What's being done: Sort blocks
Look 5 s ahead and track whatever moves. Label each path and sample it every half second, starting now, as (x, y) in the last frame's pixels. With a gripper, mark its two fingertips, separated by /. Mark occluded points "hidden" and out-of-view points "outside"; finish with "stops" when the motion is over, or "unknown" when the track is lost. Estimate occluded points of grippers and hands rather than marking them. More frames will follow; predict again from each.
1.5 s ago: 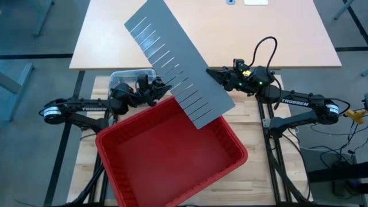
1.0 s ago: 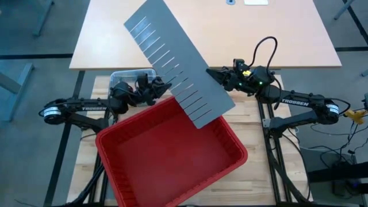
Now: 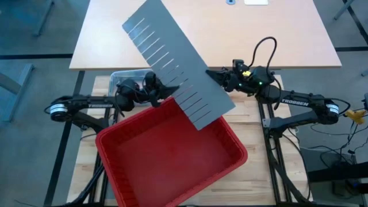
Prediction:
gray slotted divider: (179, 63) (178, 62) (178, 61) (176, 60) (173, 60) (170, 60) (159, 61) (168, 86) (154, 113) stops
robot's left gripper: (179, 85)/(179, 86) (178, 81)/(177, 83) (180, 81)/(180, 81) (179, 81)/(179, 81) (177, 79)/(177, 79) (174, 83)/(174, 83) (156, 87)/(156, 87) (149, 99)/(149, 99) (142, 104)/(142, 104) stops
robot's right gripper: (208, 70)/(208, 70) (208, 70)/(208, 70) (208, 70)/(208, 70) (208, 71)/(208, 71) (208, 72)/(208, 72) (207, 73)/(207, 73) (208, 72)/(207, 72) (214, 70)/(213, 68) (219, 75)/(218, 72) (221, 81)/(222, 76) (220, 86)/(219, 81)

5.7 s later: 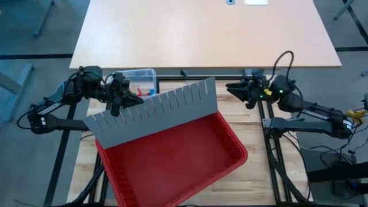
gray slotted divider: (154, 113) (152, 113) (152, 114) (152, 115) (153, 115) (154, 115) (159, 114) (172, 113) (174, 112) (177, 105) (183, 98)
robot's left gripper: (144, 101)/(144, 101) (144, 102)/(144, 102) (144, 102)/(144, 102) (144, 103)/(144, 103) (146, 104)/(146, 104) (146, 103)/(146, 103) (144, 99)/(144, 99) (127, 94)/(126, 97) (129, 103)/(128, 104) (131, 104)/(130, 105) (128, 104)/(127, 106)
robot's right gripper: (229, 89)/(227, 85) (216, 89)/(214, 86) (214, 85)/(213, 82) (216, 85)/(214, 81) (212, 85)/(210, 82) (207, 87)/(207, 87) (208, 86)/(208, 86) (208, 86)/(208, 86) (210, 84)/(210, 84) (218, 77)/(218, 77) (224, 70)/(224, 70)

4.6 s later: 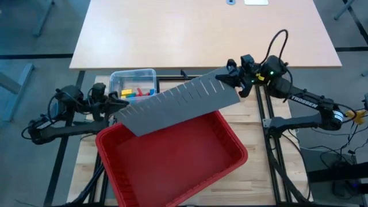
gray slotted divider: (177, 103) (184, 97) (186, 90) (189, 87) (189, 86) (185, 86) (179, 87) (170, 90) (169, 90) (163, 93) (155, 102)
robot's left gripper: (129, 103)/(128, 105) (127, 104)/(126, 106) (123, 103)/(122, 107) (116, 99)/(116, 103) (128, 96)/(129, 99) (132, 93)/(132, 95) (122, 92)/(122, 92) (116, 88)/(116, 88) (120, 93)/(120, 93) (117, 97)/(117, 97) (115, 102)/(115, 102)
robot's right gripper: (219, 75)/(219, 75) (224, 70)/(224, 70) (232, 66)/(232, 66) (237, 63)/(237, 63) (237, 63)/(237, 63) (236, 63)/(236, 63) (231, 70)/(231, 70) (227, 72)/(227, 72) (224, 71)/(224, 71) (211, 74)/(211, 74) (198, 85)/(198, 85)

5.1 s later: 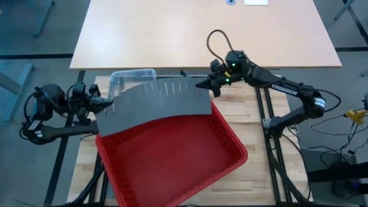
gray slotted divider: (154, 103) (156, 104) (158, 105) (162, 106) (174, 106) (185, 107) (190, 107) (189, 104) (195, 105) stops
red plastic bin: (170, 149) (172, 148) (175, 147) (178, 145) (187, 142) (194, 140) (198, 140) stops
flat gray sheet: hidden hidden hidden (127, 157) (133, 153) (139, 149) (141, 147) stops
robot's left gripper: (114, 102)/(114, 102) (114, 105)/(114, 105) (120, 103)/(120, 103) (130, 101)/(130, 101) (141, 102)/(141, 102) (152, 104)/(152, 104) (155, 104)/(155, 104) (143, 101)/(143, 101) (150, 107)/(150, 107) stops
robot's right gripper: (196, 87)/(196, 87) (192, 97)/(192, 97) (199, 96)/(199, 96) (210, 92)/(210, 92) (222, 91)/(222, 91) (235, 95)/(235, 95) (240, 95)/(240, 95) (242, 87)/(242, 87) (245, 89)/(245, 89) (246, 93)/(246, 93) (244, 99)/(244, 99)

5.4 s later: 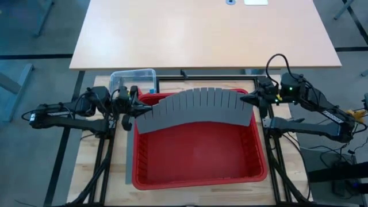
robot's right gripper: (240, 99)/(240, 99) (242, 98)/(242, 98) (247, 87)/(247, 87) (245, 92)/(245, 92) (241, 98)/(241, 98) (243, 102)/(243, 102) (245, 103)/(245, 103) stops

